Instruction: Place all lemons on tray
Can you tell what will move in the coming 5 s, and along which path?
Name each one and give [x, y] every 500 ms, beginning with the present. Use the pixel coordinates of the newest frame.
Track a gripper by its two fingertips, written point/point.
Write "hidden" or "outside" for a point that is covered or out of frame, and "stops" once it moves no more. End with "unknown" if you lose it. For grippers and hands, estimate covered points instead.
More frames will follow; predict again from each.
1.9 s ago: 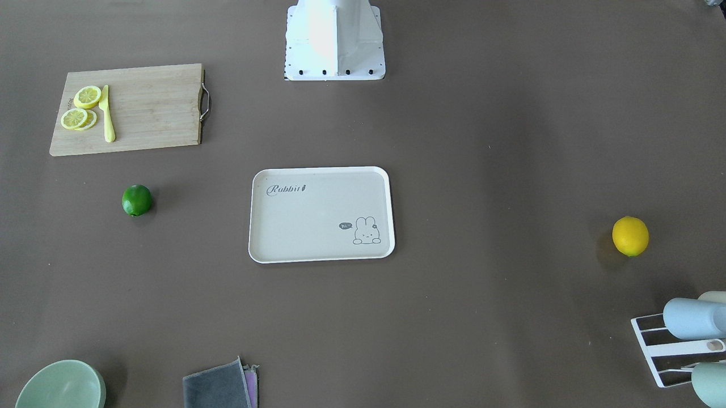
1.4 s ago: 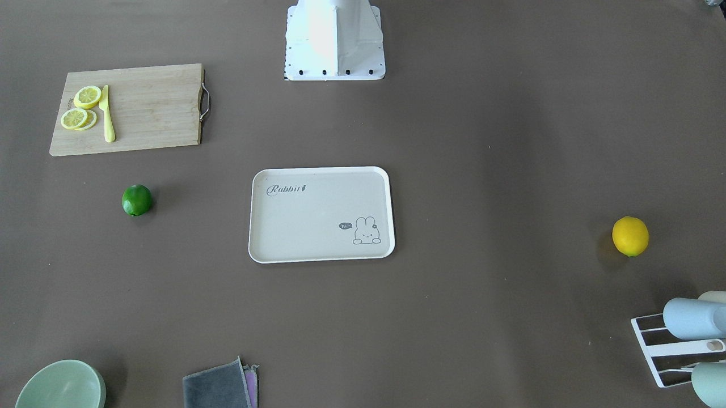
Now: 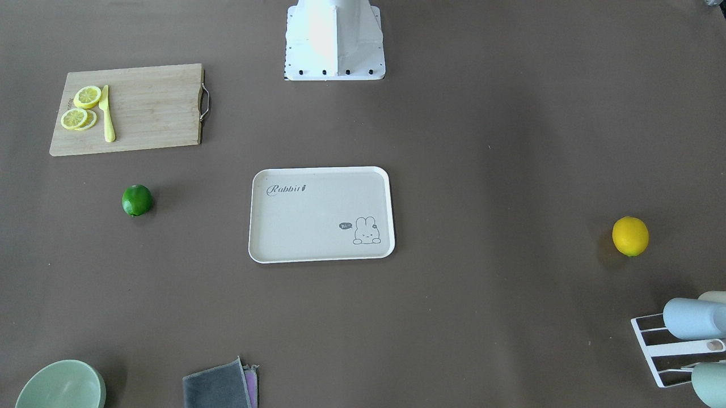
robot's left gripper: outside outside outside outside outside outside outside/[704, 187] outside/[696, 195] stops
robot's right gripper: outside outside outside outside outside outside [59, 176]/[7, 182] [124, 188]/[79, 192] [157, 201]/[116, 207] [159, 203]/[120, 208] [154, 199]/[130, 203]

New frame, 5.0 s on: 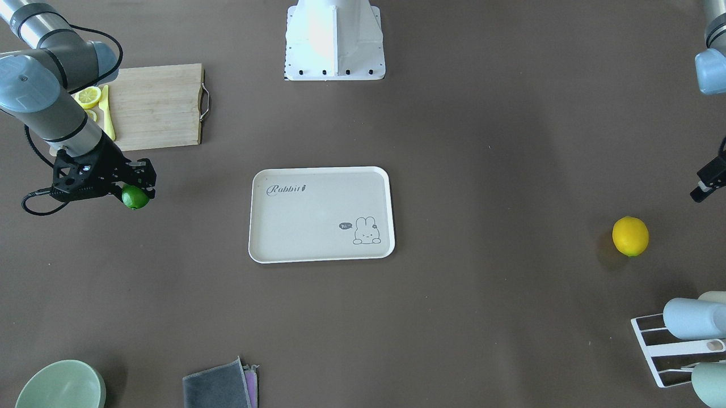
green lime: [135, 194] [151, 172] [167, 161] [182, 158] [193, 156] [203, 154] [213, 152] [234, 163] [257, 174] [269, 183] [275, 190]
yellow lemon: [631, 236] [631, 236] [631, 236] [631, 236] [626, 235] [621, 235] [615, 235] [522, 229] [425, 223] [384, 217] [373, 210]
robot's left gripper: outside/[695, 199] [714, 218]/[671, 213] [685, 232]/[643, 226] [669, 234]/[629, 226] [660, 242]/[620, 235] [646, 247]/[609, 240] [629, 246]/[599, 240] [567, 252]/[538, 248] [440, 237]/[411, 239] [380, 217]/[351, 220] [371, 210]/[343, 212]
robot's right gripper: [155, 198]/[130, 201] [171, 173]/[144, 176] [183, 165]/[156, 168] [200, 164]/[172, 167] [218, 163]/[191, 165] [227, 161]/[200, 164] [233, 159]/[206, 162] [246, 157]/[219, 159] [274, 173]/[246, 175] [291, 206]/[264, 207] [299, 207]/[274, 208]

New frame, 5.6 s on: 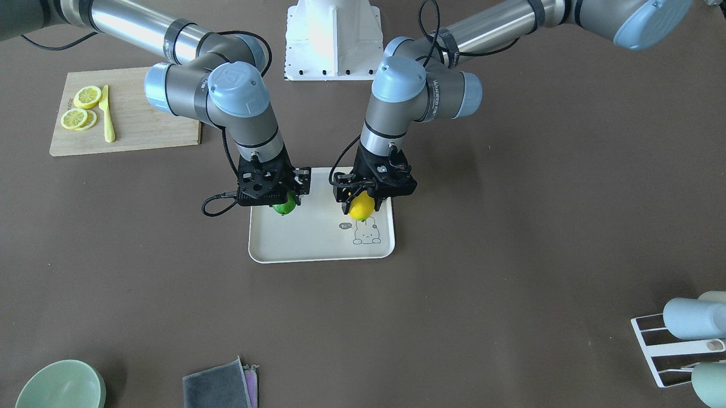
robot's left gripper: [374, 208]/[347, 210] [378, 206]/[343, 209] [382, 207]/[344, 209] [457, 231]/[414, 228] [544, 250]/[499, 247] [641, 256]/[592, 255] outside/[706, 217] outside outside outside outside
robot's right gripper: [301, 207]/[276, 208] [301, 215]/[277, 216] [309, 215]/[268, 217] [269, 232]/[224, 236] [201, 250]/[152, 255] [116, 256]/[60, 264] outside outside outside outside outside

